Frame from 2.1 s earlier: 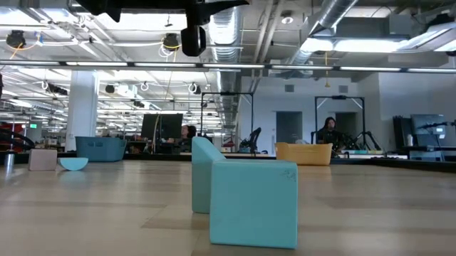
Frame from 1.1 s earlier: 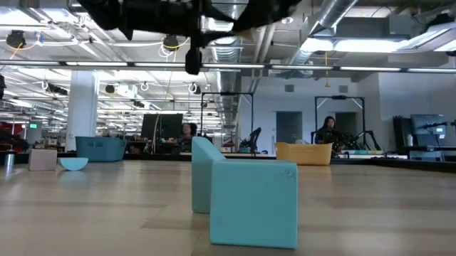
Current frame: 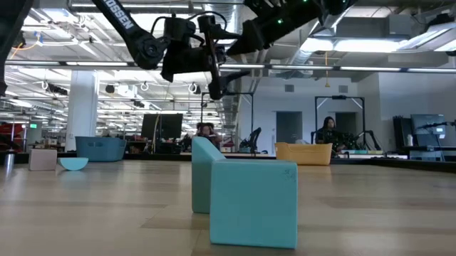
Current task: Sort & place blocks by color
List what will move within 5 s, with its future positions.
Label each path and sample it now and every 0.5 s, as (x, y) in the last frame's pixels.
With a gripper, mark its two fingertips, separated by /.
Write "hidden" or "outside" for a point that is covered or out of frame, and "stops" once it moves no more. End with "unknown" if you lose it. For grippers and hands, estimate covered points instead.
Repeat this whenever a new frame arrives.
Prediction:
small pink block: (239, 58) (239, 62) (238, 57) (238, 57) (223, 63) (184, 75) hidden hidden hidden hidden hidden
robot's left gripper: (250, 69)/(246, 37) (244, 73)/(240, 42) (252, 72)/(250, 41) (253, 59)/(252, 48) (250, 57)/(250, 49) (174, 87)/(179, 82) outside outside outside (43, 103)/(35, 97) (64, 129)/(31, 129)
robot's right gripper: (229, 56)/(232, 55) (229, 60)/(232, 60) (227, 52)/(230, 52) (226, 51)/(230, 51) (250, 27)/(260, 29) (278, 59)/(290, 70) (235, 67)/(246, 88) (236, 61)/(247, 86) (261, 43)/(272, 66) (261, 42)/(272, 65) (260, 48)/(271, 69)

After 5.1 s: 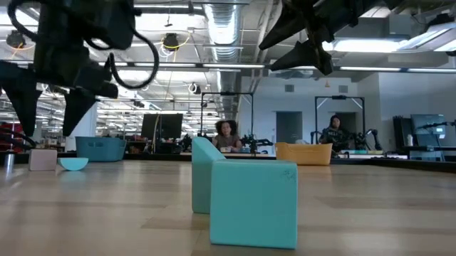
pink rectangular block: (43, 160) (43, 160) (46, 160) (63, 161) (77, 162) (78, 163) (72, 163) (55, 163) (30, 164) stops
teal half-round block: (73, 164) (73, 164) (76, 163) (97, 163) (124, 163) stops
robot's left gripper: (64, 134)/(30, 134) (65, 144)/(33, 143) (56, 156)/(23, 159) (70, 160)/(55, 161) (80, 147)/(67, 143) (85, 147)/(104, 143) (82, 152)/(100, 150) (69, 166)/(80, 164) (80, 157)/(85, 156) (37, 160)/(80, 156) (23, 173)/(52, 173)
robot's right gripper: (260, 48)/(271, 69) (267, 54)/(278, 74) (272, 53)/(283, 74) (268, 51)/(279, 72) (267, 52)/(279, 73) (266, 56)/(278, 75) (266, 57)/(277, 75) (266, 56)/(278, 74) (266, 58)/(278, 74) (267, 60)/(280, 76) (271, 66)/(283, 80)

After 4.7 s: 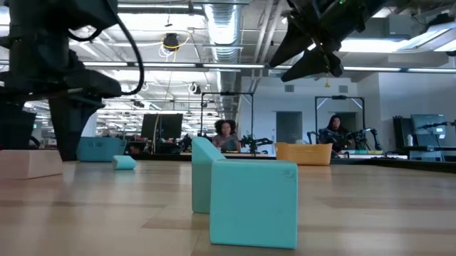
teal half-round block: (124, 163) (124, 163) (124, 163) (124, 163) (124, 163) (124, 163) (124, 162) (131, 161) (151, 159) (197, 129) (257, 107)
robot's left gripper: (20, 164)/(67, 161) (22, 173)/(35, 174) outside outside outside/(7, 99) (100, 131)/(104, 127) (122, 149)/(121, 147) (123, 168)/(120, 167) (151, 165)/(148, 164) (204, 132)/(202, 130) (276, 101)/(278, 97)
robot's right gripper: (270, 65)/(282, 80) (271, 66)/(283, 79) (277, 66)/(284, 73) (278, 68)/(282, 72) (265, 75)/(271, 81) (231, 86)/(244, 103) (232, 98)/(246, 113) (233, 99)/(246, 113) (236, 103)/(247, 115) (255, 84)/(265, 93) (294, 59)/(302, 65)

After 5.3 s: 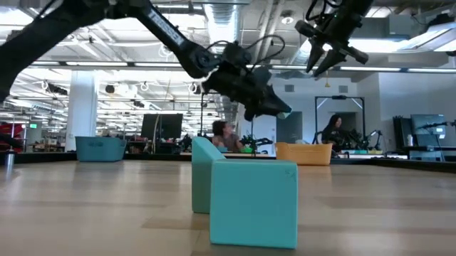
teal half-round block: (283, 114) (279, 118) (273, 115) (271, 119) hidden hidden hidden hidden hidden hidden hidden
teal triangular block: (217, 178) (217, 178) (217, 178) (217, 178) (217, 178) (217, 178) (217, 178) (217, 178) (217, 178) (217, 178) (207, 178)
robot's left gripper: (287, 115)/(290, 111) (284, 114)/(287, 107) (275, 118)/(280, 111) (284, 124)/(291, 113) (302, 124)/(308, 109) (279, 91)/(278, 82) (247, 74)/(247, 72) (213, 76)/(213, 74) (223, 71)/(223, 64) (239, 79)/(242, 66) (185, 66)/(188, 53)
robot's right gripper: (305, 72)/(314, 76) (298, 78)/(305, 82) (295, 87)/(301, 92) (282, 88)/(288, 93) (283, 78)/(289, 83) (277, 67)/(282, 72) (260, 59)/(265, 65) (252, 32)/(259, 41) (268, 62)/(277, 70) (306, 116)/(312, 127) (223, 154)/(228, 165)

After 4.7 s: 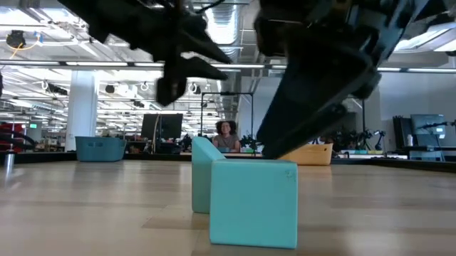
teal triangular block: (217, 178) (201, 178) (207, 178) (230, 134) (249, 60) (257, 9) (263, 1) (274, 4) (283, 7) (289, 6) (287, 2)
robot's left gripper: (227, 75)/(230, 63) (168, 62)/(172, 49) (168, 80)/(177, 59) (156, 79)/(164, 50) (194, 33)/outside outside outside (261, 12)/outside (273, 3)/outside (278, 3)/outside outside
robot's right gripper: (264, 136)/(269, 153) (213, 172)/(216, 175) (229, 203)/(234, 198) (234, 181)/(235, 181) (256, 54)/(257, 65) outside/(266, 5) outside/(265, 7) outside/(280, 10) outside/(291, 12) (295, 3)/(293, 14) outside/(295, 6)

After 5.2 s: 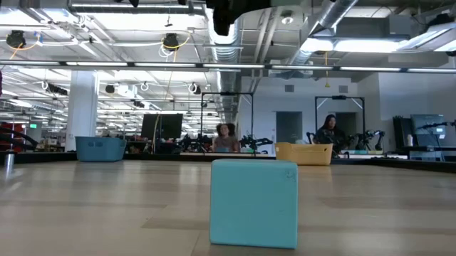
teal triangular block: (285, 0) hidden (278, 7) (279, 41) (281, 84) (287, 115) hidden hidden hidden hidden hidden
robot's left gripper: outside outside outside (258, 57)/(264, 52) (272, 103)/(277, 99) (291, 118)/(295, 114) (293, 126)/(301, 119) (288, 95)/(295, 90) (328, 49)/(334, 43) (285, 19)/(290, 9) (200, 40)/(198, 17)
robot's right gripper: outside/(292, 1) outside outside (314, 28)/(321, 33) (315, 51)/(325, 53) (318, 58)/(330, 61) (321, 63)/(333, 65) (329, 62)/(341, 65) (335, 52)/(342, 67) (328, 59)/(330, 88) (251, 114)/(245, 135)

